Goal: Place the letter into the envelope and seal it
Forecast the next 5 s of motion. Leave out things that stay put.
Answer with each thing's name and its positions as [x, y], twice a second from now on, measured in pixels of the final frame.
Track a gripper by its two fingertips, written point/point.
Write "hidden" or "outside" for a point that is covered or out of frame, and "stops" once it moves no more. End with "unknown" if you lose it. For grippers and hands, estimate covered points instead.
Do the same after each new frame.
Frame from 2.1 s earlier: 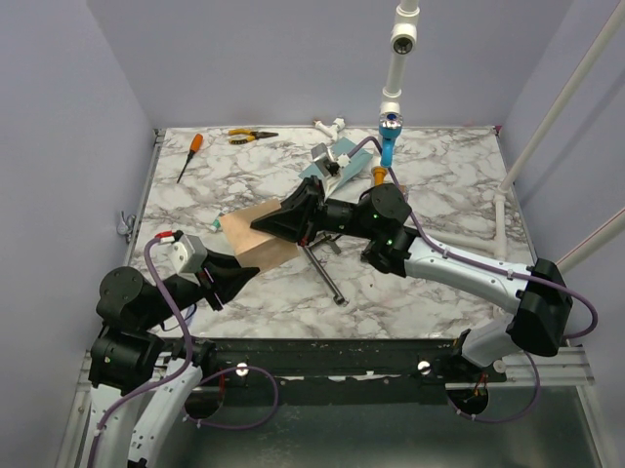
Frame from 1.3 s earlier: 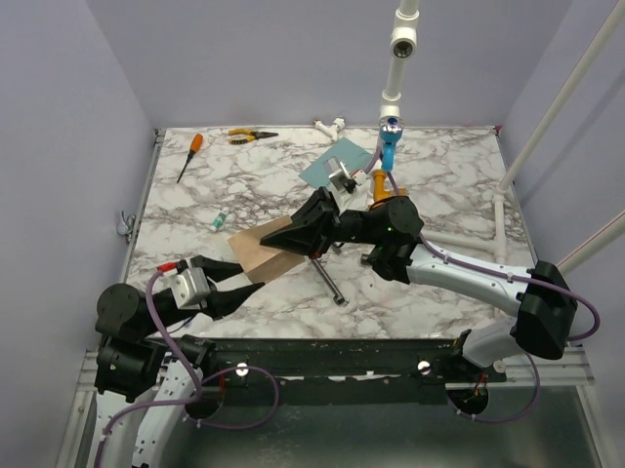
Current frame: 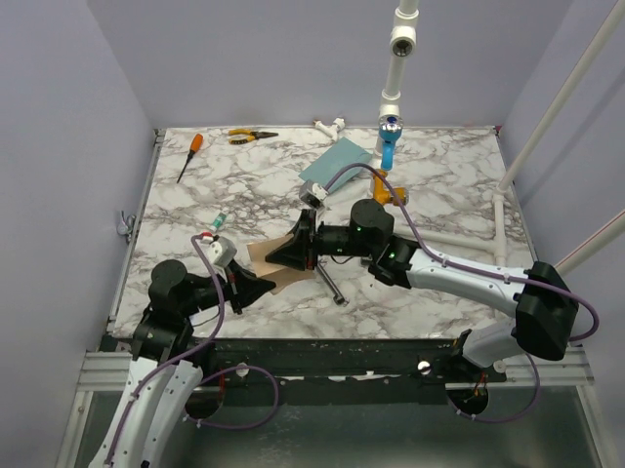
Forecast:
robot's left gripper: [275, 282]/[275, 282] [279, 282]/[279, 282] [280, 282]/[280, 283] [280, 282]/[280, 282] [277, 276]/[278, 276] [275, 276]/[275, 276] [274, 277]/[274, 277] [272, 276]/[272, 276] [271, 273]/[271, 273] [270, 270]/[270, 271] [249, 244]/[267, 283]
robot's right gripper: [265, 259]/[266, 254] [271, 274]/[278, 257] [278, 279]/[288, 254] [289, 272]/[298, 241] [305, 274]/[312, 236] [304, 271]/[308, 231] [309, 269]/[315, 225] [288, 282]/[285, 239] [281, 287]/[277, 248] [277, 269]/[277, 266] [279, 265]/[279, 265]

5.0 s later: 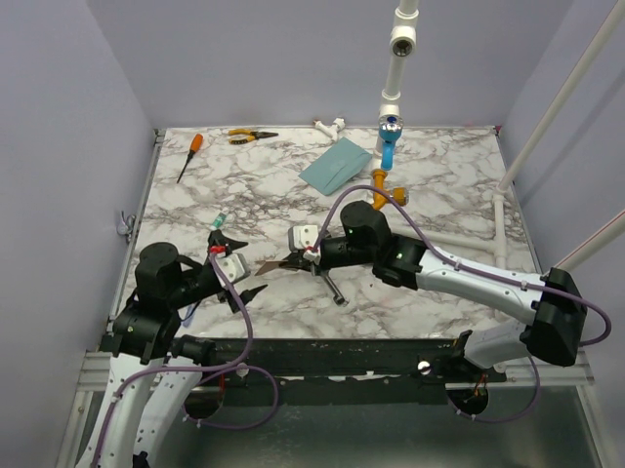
tan paper letter: [277, 265] [272, 267] [270, 270] [267, 269] [266, 268] [265, 268] [266, 269] [267, 267] [271, 263] [276, 260] [282, 258]
robot's left gripper: [249, 244]/[267, 283] [257, 251]/[267, 278] [266, 264]/[268, 272] [269, 273]/[269, 273] [267, 272]/[268, 274] [264, 266]/[266, 273] [268, 268]/[269, 273] [270, 270]/[270, 270] [267, 261]/[267, 261] [269, 257]/[272, 266] [267, 253]/[275, 274]
robot's right gripper: [279, 265]/[279, 264] [275, 268]/[275, 268] [268, 275]/[268, 274] [266, 274]/[265, 271] [265, 269]/[265, 268] [270, 268]/[270, 268] [269, 270]/[269, 269] [269, 270]/[269, 269] [269, 265]/[269, 265] [277, 258]/[277, 257] [291, 261]/[291, 261]

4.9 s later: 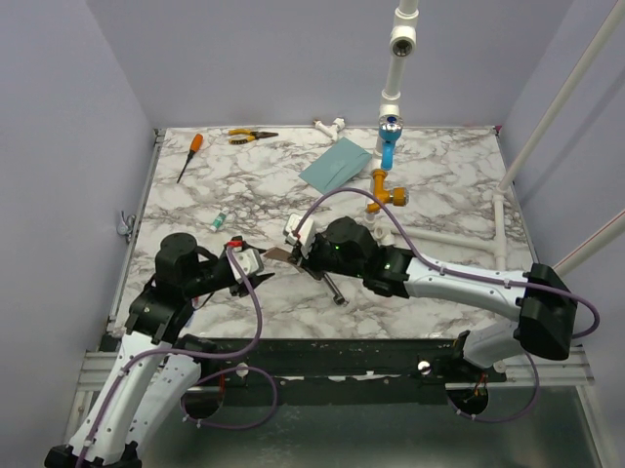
tan paper letter: [283, 257] [277, 262] [274, 267] [274, 272] [274, 277] [274, 271] [273, 271] [272, 263] [269, 261] [240, 255] [236, 252]
white pipe assembly with blue and orange taps: [388, 154] [388, 154] [388, 154] [388, 154] [388, 154] [388, 154] [388, 154] [388, 154] [388, 154] [388, 154] [395, 142]
robot's left gripper: [267, 252]/[275, 272] [264, 257]/[274, 282] [264, 261]/[275, 287] [265, 256]/[278, 292] [265, 250]/[277, 287] [277, 266]/[280, 278] [278, 272]/[278, 272] [272, 268]/[272, 268] [260, 262]/[260, 262] [233, 260]/[233, 260] [227, 259]/[227, 259]
robot's right gripper: [288, 259]/[288, 258] [289, 266]/[290, 266] [277, 272]/[277, 272] [273, 275]/[273, 274] [279, 273]/[279, 273] [274, 270]/[273, 270] [273, 272]/[273, 272] [270, 267]/[270, 253] [274, 272]/[279, 243] [289, 242]/[302, 212] [319, 211]/[327, 185]

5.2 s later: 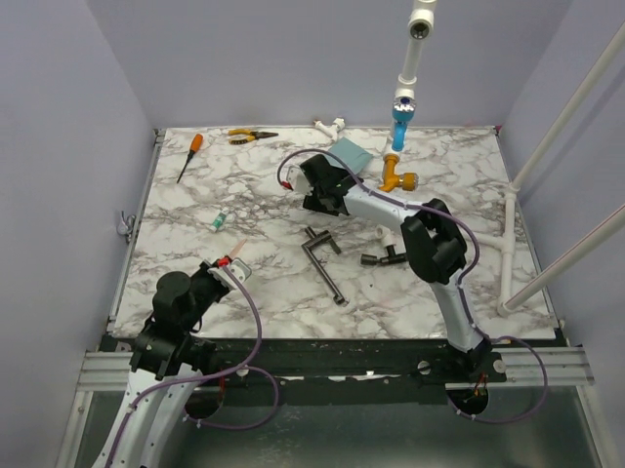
tan paper letter: [234, 252] [236, 252] [236, 252] [234, 248] [226, 239] [228, 241] [242, 256] [259, 277] [264, 285] [278, 292] [302, 300]
teal envelope: [336, 166] [337, 165] [340, 165] [330, 174] [299, 197] [283, 253] [280, 301] stops
robot's left gripper: [228, 259]/[228, 259] [229, 259]/[229, 259] [230, 259]/[230, 259] [229, 259]/[229, 259] [221, 249]/[221, 249] [214, 244]/[214, 244] [238, 260]/[238, 260] [253, 282]/[253, 282] [255, 289]/[255, 289] [242, 264]/[252, 304] [221, 270]/[225, 299]
robot's right gripper: [335, 202]/[343, 177] [342, 199]/[347, 174] [345, 188]/[347, 178] [346, 184]/[346, 184] [318, 175]/[318, 175] [290, 278]/[290, 278] [299, 315]/[295, 281] [259, 298]/[270, 256] [254, 288]/[255, 285] [275, 278]/[276, 277] [305, 296]/[305, 296]

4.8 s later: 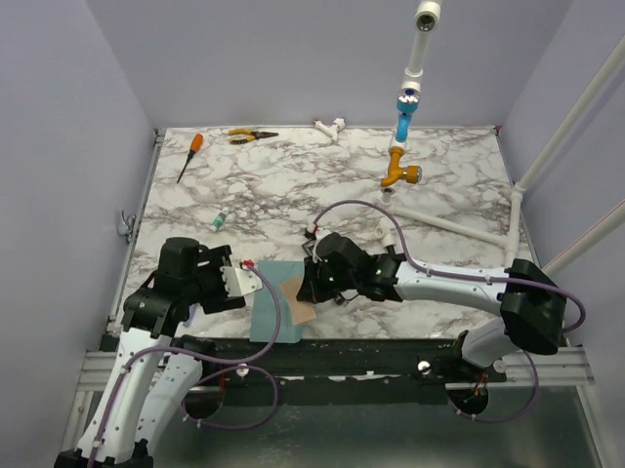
tan paper letter: [298, 300] [304, 297] [301, 292] [293, 286] [291, 287] [290, 291] [290, 292] [293, 291] [295, 291] hidden hidden
teal envelope: [278, 301] [278, 300] [276, 297] [279, 294] [279, 289] [280, 289] [281, 289] [282, 286] stops
robot's left gripper: [222, 259]/[230, 291] [231, 285]/[233, 309] [245, 287]/[245, 312] [254, 284]/[255, 308] [255, 284]/[257, 307] [255, 284]/[258, 307] [256, 283]/[259, 306] [256, 282]/[260, 306] [258, 283]/[261, 307] [258, 284]/[262, 307] [256, 288]/[259, 312]
robot's right gripper: [299, 295]/[299, 295] [307, 296]/[308, 296] [303, 287]/[303, 287] [297, 283]/[297, 283] [295, 286]/[295, 286] [287, 293]/[287, 293] [274, 295]/[286, 295] [270, 289]/[297, 283] [270, 290]/[298, 283] [264, 292]/[288, 289] [270, 289]/[297, 285]

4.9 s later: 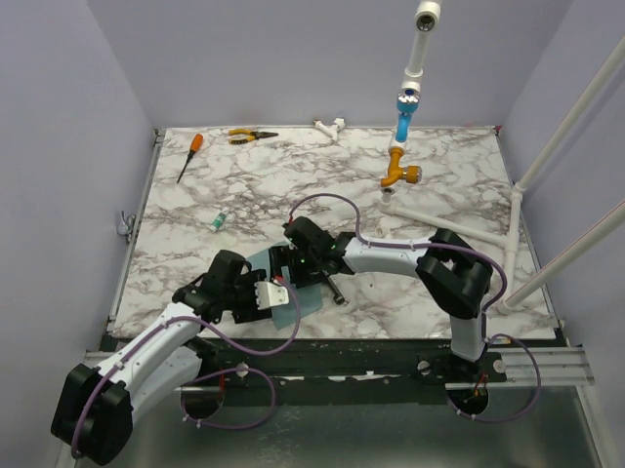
green and white glue stick: [218, 222] [218, 222] hidden [218, 222] [218, 222] [218, 223] [222, 224] [228, 225] [230, 227] hidden hidden
robot's left gripper: [257, 287]/[260, 310] [253, 268]/[259, 297] [213, 215]/[237, 240] [206, 194]/[229, 209] [207, 209]/[225, 221] [209, 220]/[225, 233] [215, 225]/[227, 232] [222, 226]/[233, 233] [230, 231]/[233, 233] [233, 238]/[235, 240] [237, 232]/[239, 234]
robot's right gripper: [270, 289]/[297, 285] [278, 271]/[306, 265] [289, 257]/[318, 249] [298, 255]/[328, 245] [301, 258]/[331, 247] [304, 257]/[334, 246] [308, 251]/[339, 239] [317, 251]/[348, 239] [322, 251]/[353, 239] [321, 253]/[351, 240] [305, 253]/[333, 239]

